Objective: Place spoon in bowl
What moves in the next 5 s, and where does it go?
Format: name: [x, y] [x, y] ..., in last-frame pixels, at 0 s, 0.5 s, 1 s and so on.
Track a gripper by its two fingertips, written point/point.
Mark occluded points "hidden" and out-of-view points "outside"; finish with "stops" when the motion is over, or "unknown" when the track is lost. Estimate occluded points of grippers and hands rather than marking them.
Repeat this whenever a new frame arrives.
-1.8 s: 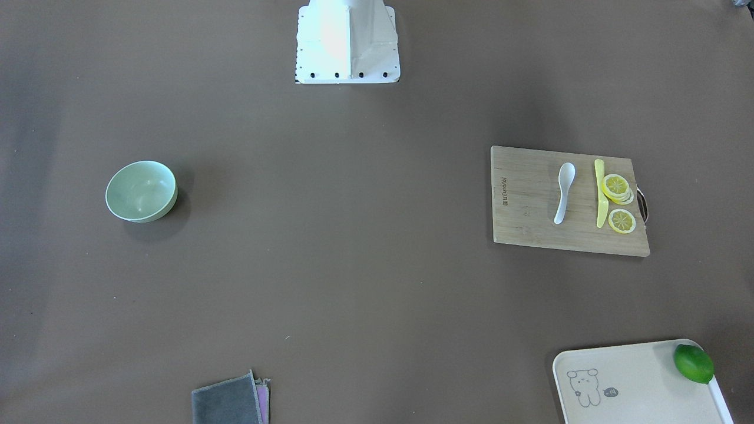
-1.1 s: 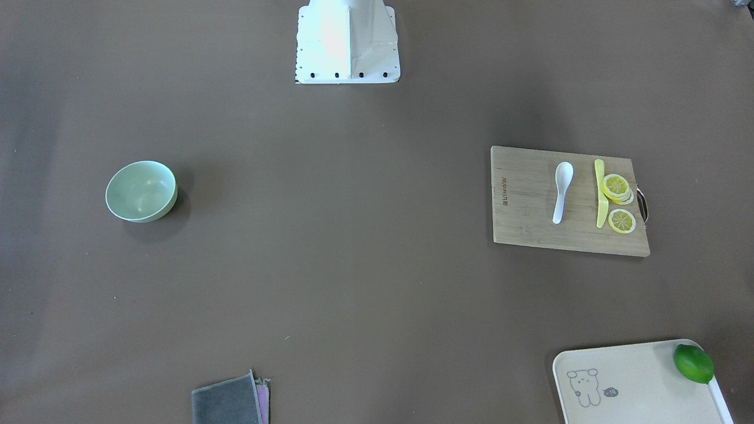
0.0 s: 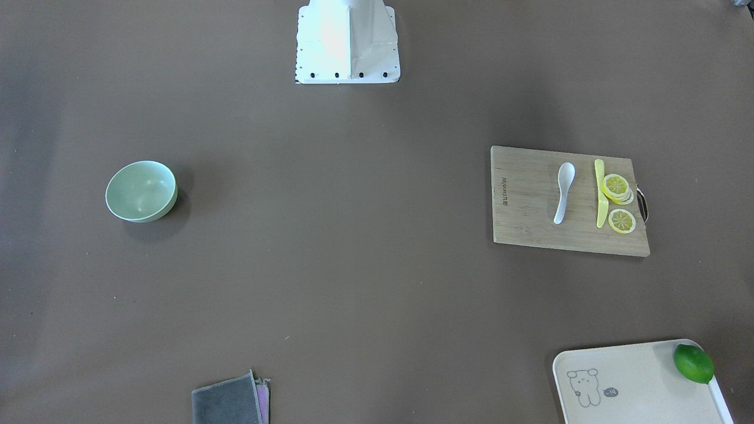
light green bowl: [141, 192] [141, 192] [141, 192] [141, 192] [141, 192] [141, 192] [141, 192] [170, 192] [222, 193] [274, 193] [330, 191]
robot's left gripper: outside outside outside outside/[747, 177] outside/[731, 195] outside/[729, 199] outside/[727, 201] outside/[727, 202] outside/[726, 201] outside/[726, 201] outside/[717, 202]
robot's right gripper: outside outside outside outside [64, 196]/[13, 215] [120, 198]/[75, 214] [135, 196]/[95, 211] [134, 203]/[118, 210] [155, 207]/[153, 207] [252, 204]/[250, 205] [314, 203]/[313, 203]

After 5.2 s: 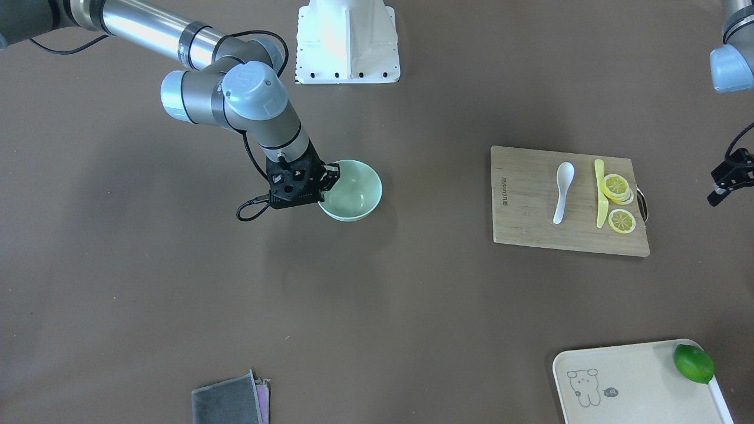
white spoon: [563, 190] [563, 190] [563, 190] [563, 190] [563, 190] [563, 190] [547, 189] [522, 188] [484, 188] [378, 196] [362, 207]
robot's left gripper: outside/[714, 203] [753, 217]/[702, 206] [700, 219]/[652, 206] [617, 209]/[575, 195] [578, 204]/[540, 190] [579, 202]/[544, 190] [567, 200]/[553, 195] [544, 189]/[542, 189] [461, 182]/[459, 181] [381, 194]/[378, 193] [361, 213]/[358, 212]
robot's right gripper: [322, 201]/[320, 201] [333, 204]/[330, 204] [332, 217]/[295, 222] [253, 230]/[207, 243] [195, 236]/[147, 247] [169, 238]/[118, 247] [163, 239]/[112, 248] [151, 238]/[99, 246] [118, 237]/[65, 245] [39, 229]/outside outside

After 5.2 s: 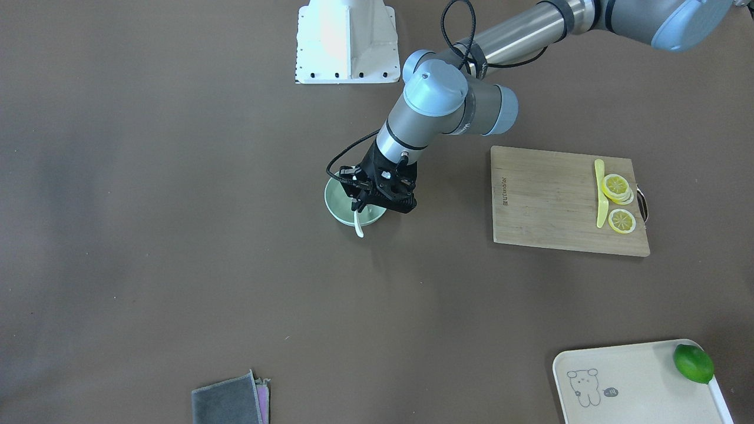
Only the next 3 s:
robot's left gripper: [361, 208]/[358, 208] [386, 203]/[358, 195] [515, 231]/[466, 217] [753, 231]/[696, 224] outside outside outside

